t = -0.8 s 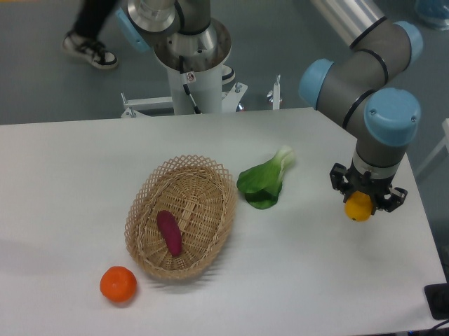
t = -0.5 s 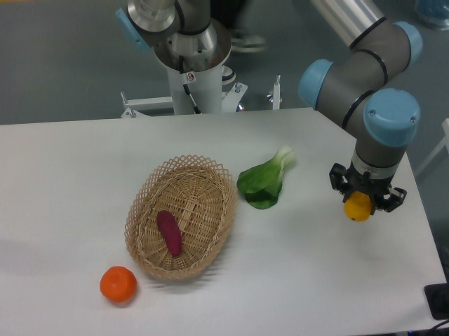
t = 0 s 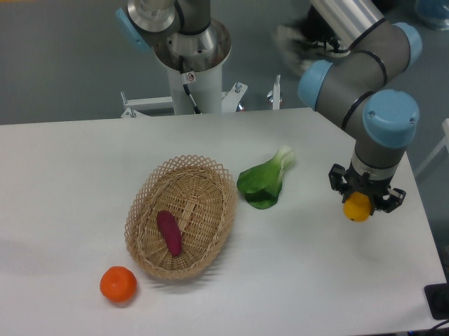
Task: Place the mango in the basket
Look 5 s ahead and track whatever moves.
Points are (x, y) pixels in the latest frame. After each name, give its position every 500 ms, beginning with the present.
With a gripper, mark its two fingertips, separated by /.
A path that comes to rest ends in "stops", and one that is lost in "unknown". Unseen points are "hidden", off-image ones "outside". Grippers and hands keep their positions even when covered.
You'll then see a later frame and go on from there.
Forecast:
yellow mango: (362, 199) (352, 204) (334, 207) (291, 200) (253, 195) (221, 193) (199, 192) (189, 196) (194, 208) (202, 216) (203, 217)
gripper: (367, 209)/(350, 201) (362, 210)/(346, 203) (340, 222)/(325, 214) (288, 209)/(275, 200) (250, 208)/(238, 199) (214, 208)/(203, 198) (194, 203)/(184, 192) (188, 210)/(175, 197) (195, 227)/(166, 204) (214, 228)/(183, 206) (266, 220)/(229, 204)

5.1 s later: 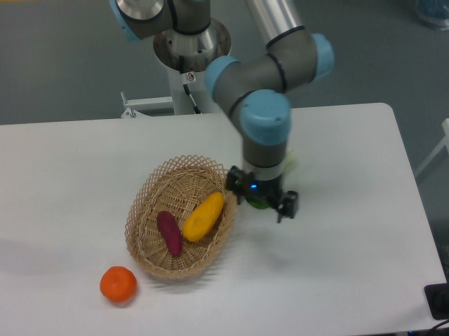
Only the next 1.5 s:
gripper: (277, 219)/(240, 202) (342, 209)/(304, 193) (372, 213)/(333, 195) unknown

